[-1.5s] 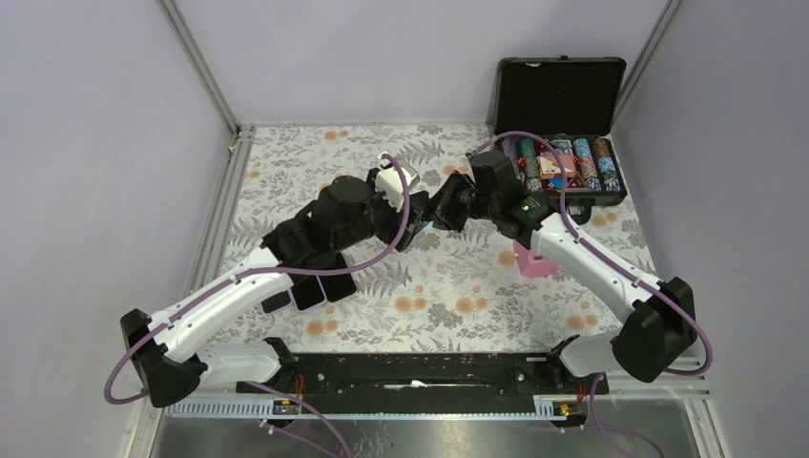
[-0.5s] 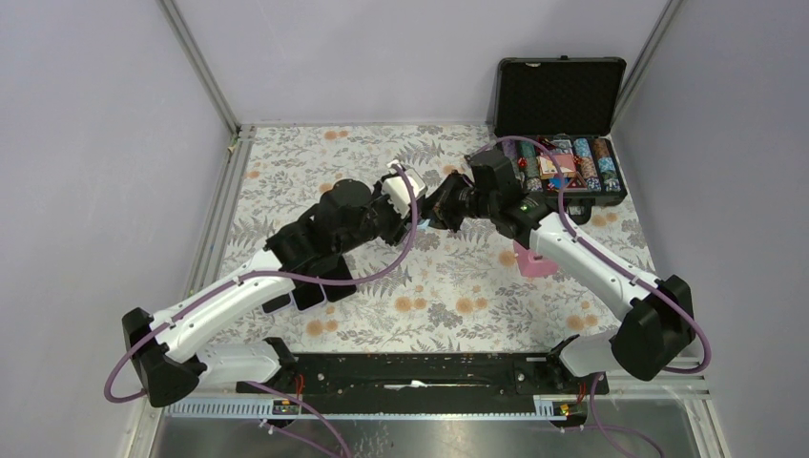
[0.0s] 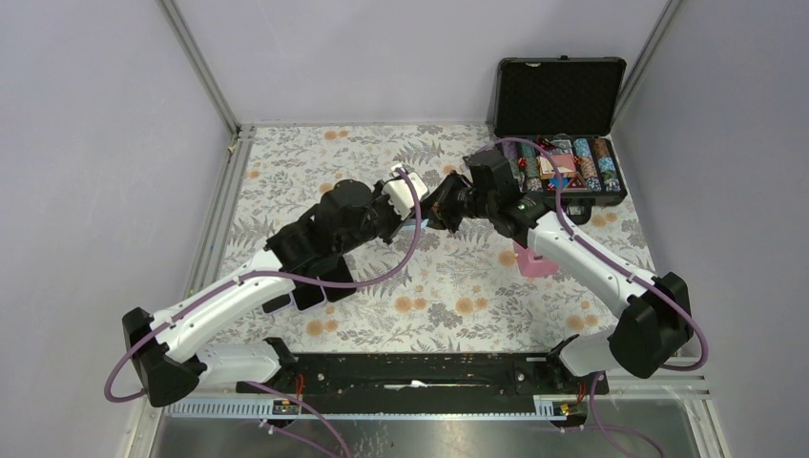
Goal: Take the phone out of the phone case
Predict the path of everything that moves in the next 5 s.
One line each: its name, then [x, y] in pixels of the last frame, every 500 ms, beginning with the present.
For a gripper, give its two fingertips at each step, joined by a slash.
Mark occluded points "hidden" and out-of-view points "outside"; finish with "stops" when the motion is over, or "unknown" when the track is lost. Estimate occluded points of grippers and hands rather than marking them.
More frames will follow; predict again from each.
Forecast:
light blue phone case: [417, 219] [418, 216] [418, 213] [430, 186] [445, 190] stops
robot's left gripper: [407, 203]/[412, 210] [401, 202]/[404, 206] [383, 203]/[385, 204] [380, 203]/[381, 204] [396, 203]/[397, 204] [434, 199]/[435, 200] [438, 207]/[438, 209] [439, 225]/[441, 238] [421, 194]/[440, 226] [312, 187]/[353, 185] [248, 174]/[291, 157]
robot's right gripper: [406, 215]/[407, 216] [406, 219]/[407, 220] [430, 217]/[431, 218] [433, 176]/[439, 182] [450, 170]/[474, 185] [503, 138]/[526, 158] [523, 158]/[542, 180] [520, 158]/[537, 181] [516, 164]/[536, 187] [422, 211]/[450, 217] [345, 301]/[371, 278]

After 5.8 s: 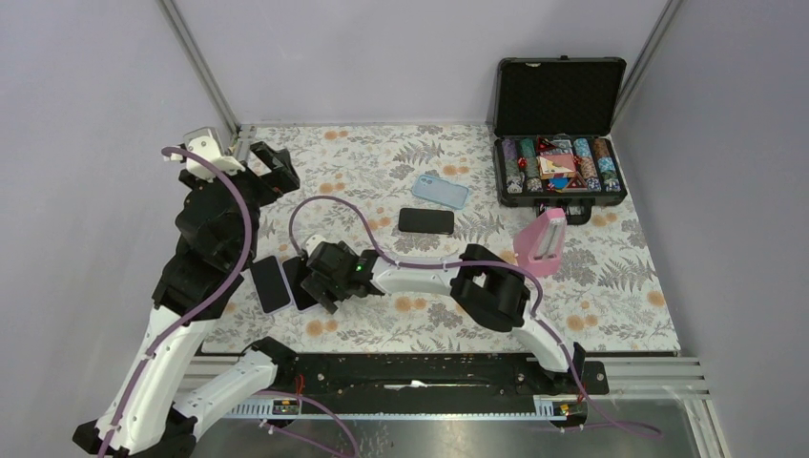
purple-edged phone: hidden hidden [344, 253] [356, 252] [379, 252] [376, 248] [367, 247] [364, 240] [357, 209] [350, 163] [349, 158]
black phone case: hidden hidden [344, 253] [356, 252] [379, 252] [376, 248] [367, 247] [364, 240] [357, 209] [350, 163] [349, 158]
robot's left gripper: [240, 166]/[285, 149] [236, 169]/[281, 152] [240, 169]/[284, 153] [248, 171]/[292, 154] [276, 209]/[311, 189] [331, 240]/[354, 222] [351, 243]/[364, 231] [361, 239]/[363, 238] [349, 186]/[351, 185] [344, 152]/[344, 149] [343, 141]/[342, 139]
robot's right gripper: [329, 301]/[352, 275] [340, 281]/[367, 261] [334, 273]/[363, 256] [347, 269]/[372, 259] [370, 264]/[394, 260] [367, 258]/[387, 260] [358, 252]/[376, 257] [360, 252]/[381, 257] [377, 215]/[393, 221] [381, 185]/[383, 189] [378, 178]/[379, 183]

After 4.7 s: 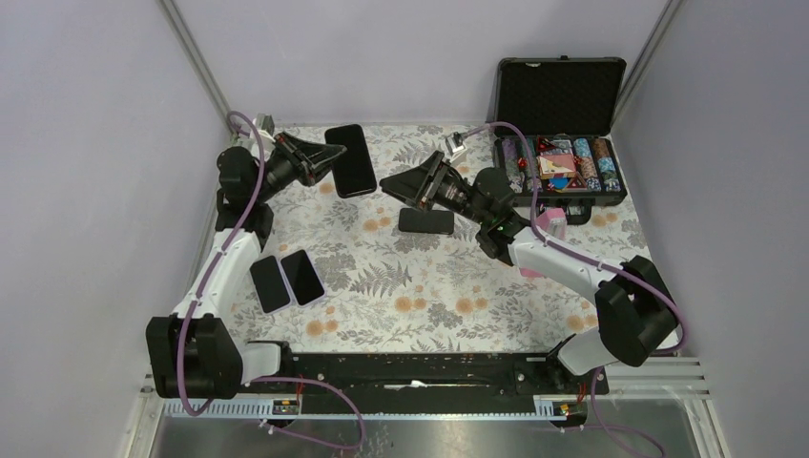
purple-edged phone: [350, 161] [349, 157] [349, 161] [344, 157] [342, 158] [345, 167] [347, 175] [349, 174] [344, 168] [353, 167] [366, 183]
black phone case: [350, 161] [349, 157] [349, 161] [344, 157] [342, 158] [345, 167] [347, 175] [349, 174] [344, 168] [353, 167] [366, 183]
robot's left gripper: [344, 149]/[344, 146] [343, 144]/[342, 141] [343, 149]/[342, 147] [339, 147]/[338, 145] [337, 148]/[335, 145] [342, 153]/[340, 150] [352, 164]/[350, 161] [354, 165]/[352, 162] [343, 150]/[343, 147] [351, 168]/[360, 158] [356, 174]/[359, 164]
robot's right gripper: [381, 180]/[383, 186] [379, 174]/[380, 182] [377, 173]/[381, 178] [367, 172]/[367, 175] [362, 172]/[362, 172] [362, 177]/[362, 177] [358, 199]/[358, 199] [363, 194]/[365, 194] [353, 191]/[355, 193] [367, 190]/[367, 190] [390, 208]/[390, 208]

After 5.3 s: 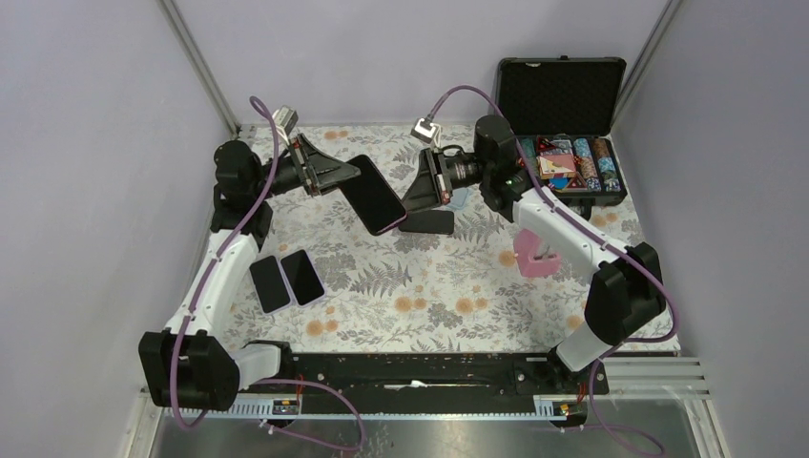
purple-edged phone: [372, 194] [375, 183] [374, 169] [366, 153] [361, 147] [358, 151] [361, 167] [361, 173] [358, 168] [355, 154] [351, 139]
black phone case: [372, 194] [375, 183] [374, 169] [366, 153] [361, 147] [358, 151] [361, 167] [361, 173] [358, 168] [355, 154] [351, 139]
robot's left gripper: [359, 171]/[359, 168] [357, 171]/[357, 169] [352, 150]/[352, 147] [341, 137]/[340, 134] [336, 134]/[334, 131] [334, 140]/[333, 136] [343, 166]/[341, 163] [342, 166]/[340, 162] [337, 158]/[335, 155] [331, 139]/[329, 135] [330, 126]/[327, 123]
robot's right gripper: [396, 211]/[396, 211] [396, 203]/[400, 205] [427, 169]/[438, 172] [402, 164]/[408, 173] [380, 160]/[383, 168] [373, 164]/[374, 166] [372, 187]/[374, 186] [370, 195]/[371, 193] [371, 191]/[372, 192] [368, 194]/[370, 196] [379, 170]/[378, 182]

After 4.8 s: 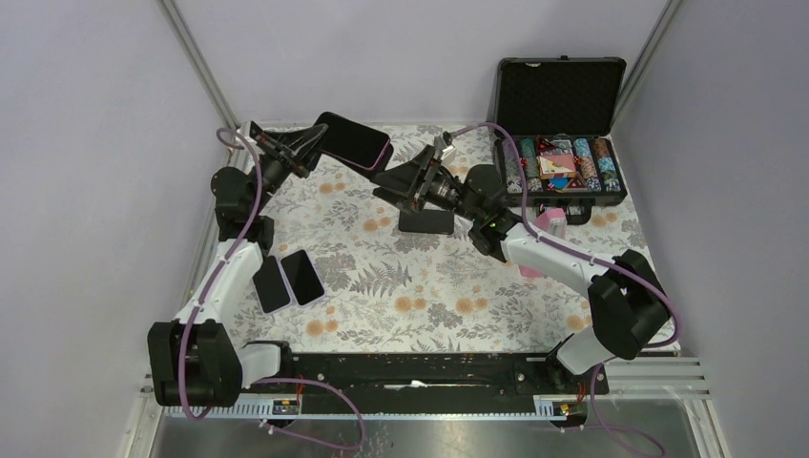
purple-edged phone: [353, 142] [348, 132] [350, 137] [353, 143] [355, 155] [357, 167] [359, 180] [373, 206] [382, 221] stops
black phone case: [353, 142] [348, 132] [350, 137] [353, 143] [355, 155] [357, 167] [359, 180] [373, 206] [382, 221] stops
robot's left gripper: [328, 127]/[326, 124] [322, 114]/[319, 110] [325, 118]/[321, 114] [329, 127]/[327, 123] [327, 124]/[324, 121] [333, 135]/[332, 132] [316, 191]/[333, 166] [347, 203]/[374, 208] [373, 211]/[392, 227] [381, 217]/[396, 231] [381, 216]/[389, 222]
robot's right gripper: [372, 176]/[375, 189] [396, 163]/[396, 176] [394, 155]/[390, 156] [383, 155]/[378, 153] [375, 158]/[375, 160] [369, 161]/[370, 162] [372, 180]/[372, 181] [386, 210]/[387, 212] [386, 222]/[388, 224] stops

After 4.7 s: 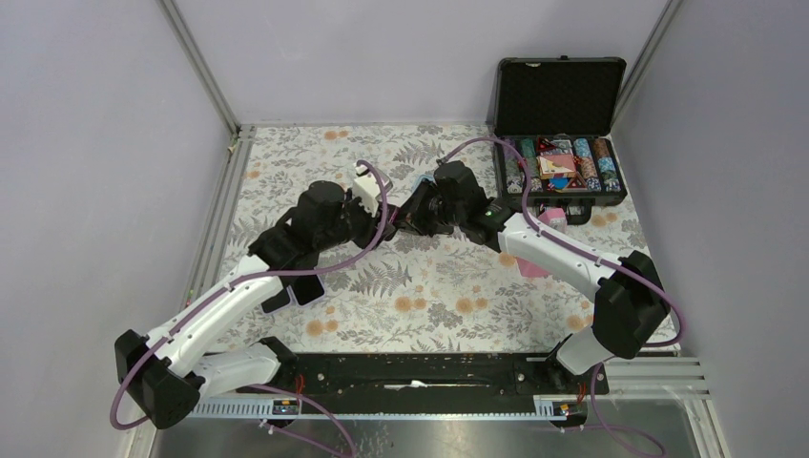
black phone case: [386, 221] [389, 221] [392, 220] [389, 215] [385, 210] [381, 206] [376, 206] [371, 206] [369, 208] [365, 204] [363, 202]
robot's left gripper: [382, 217]/[392, 226] [379, 215]/[388, 222] [378, 211]/[385, 216] [374, 207]/[376, 209] [329, 171]/[331, 171] [313, 174]/[315, 175] [316, 192]/[318, 192] [332, 194]/[334, 195] [339, 204]/[341, 206] [346, 214]/[349, 218] [347, 220]/[351, 227]
robot's right gripper: [387, 221]/[389, 222] [387, 220]/[389, 221] [388, 224]/[390, 225] [390, 227]/[392, 228] [421, 238]/[423, 239] [377, 201]/[379, 203] [367, 194]/[389, 211] [410, 196]/[437, 211] [438, 220]/[461, 237] [433, 214]/[454, 233] [437, 208]/[456, 227]

